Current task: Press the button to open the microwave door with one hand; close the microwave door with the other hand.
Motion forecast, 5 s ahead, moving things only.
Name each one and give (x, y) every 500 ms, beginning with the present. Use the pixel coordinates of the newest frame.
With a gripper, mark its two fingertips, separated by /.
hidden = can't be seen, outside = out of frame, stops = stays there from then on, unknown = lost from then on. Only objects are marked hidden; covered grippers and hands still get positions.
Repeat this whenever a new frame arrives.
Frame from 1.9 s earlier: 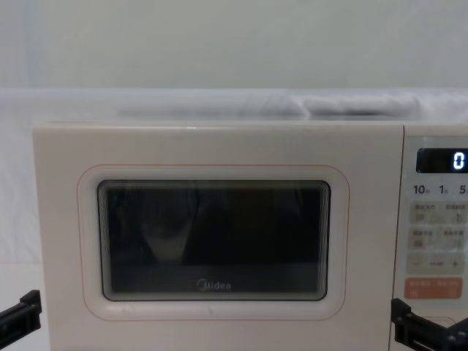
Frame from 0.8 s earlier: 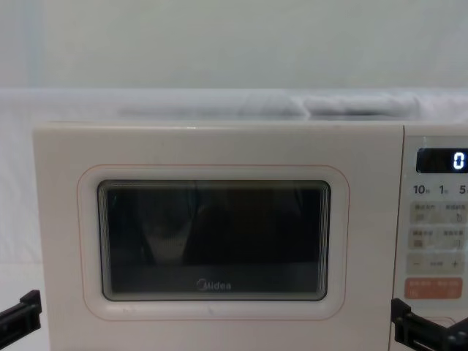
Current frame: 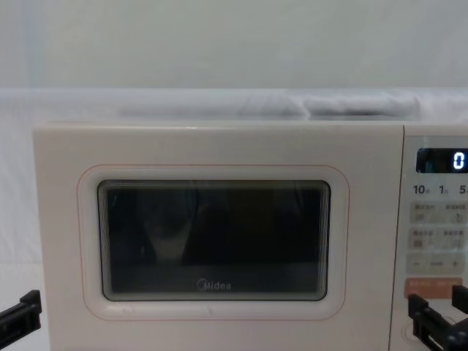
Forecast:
right gripper: (415, 304)/(457, 296) (437, 303)/(445, 301) (437, 303)/(446, 301) (438, 303)/(446, 301) (438, 301)/(446, 300) (437, 300)/(445, 298) (436, 324)/(444, 322) (431, 337)/(439, 335) (428, 332)/(436, 330) (424, 330)/(432, 328) (422, 332)/(430, 329)

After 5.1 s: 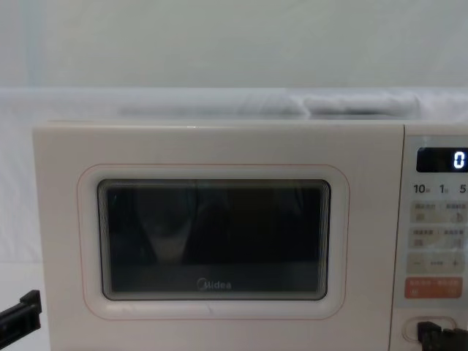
cream microwave door with window: (218, 238) (218, 238) (224, 241) (141, 246) (37, 252) (36, 259) stops
right gripper: (422, 332)/(430, 330) (419, 332)/(427, 330) (410, 327)/(418, 325) (408, 328)/(416, 326) (409, 331)/(417, 329) (416, 331)/(424, 329) (425, 327)/(433, 325) (440, 320)/(448, 318) (461, 274)/(467, 273) outside outside

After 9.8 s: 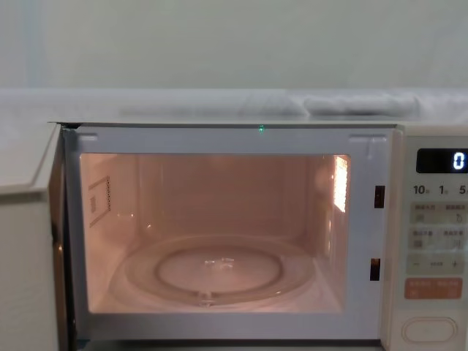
cream microwave door with window: (35, 260) (216, 246) (219, 244) (222, 241) (224, 240) (224, 240) (223, 239) (221, 239) stops
left gripper: outside (140, 145)/(130, 141) (212, 151)/(203, 147) (284, 157)/(276, 153) (330, 156)/(322, 153) (337, 151)/(329, 148) (335, 153)/(327, 150) (332, 153)/(324, 150) (323, 146)/(315, 144) (333, 145)/(325, 143) (348, 145)/(340, 143)

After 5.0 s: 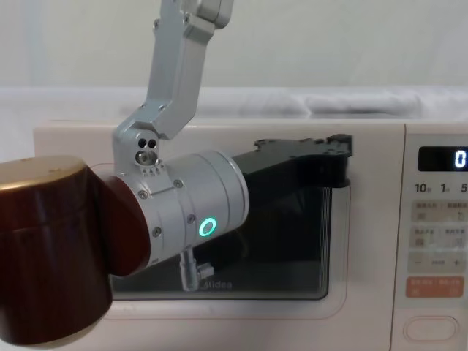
left gripper: (348, 145)/(340, 143) (322, 166)/(314, 164) (281, 184)/(272, 182) (147, 202)/(137, 199) outside outside outside outside outside outside (7, 315)/(0, 313)

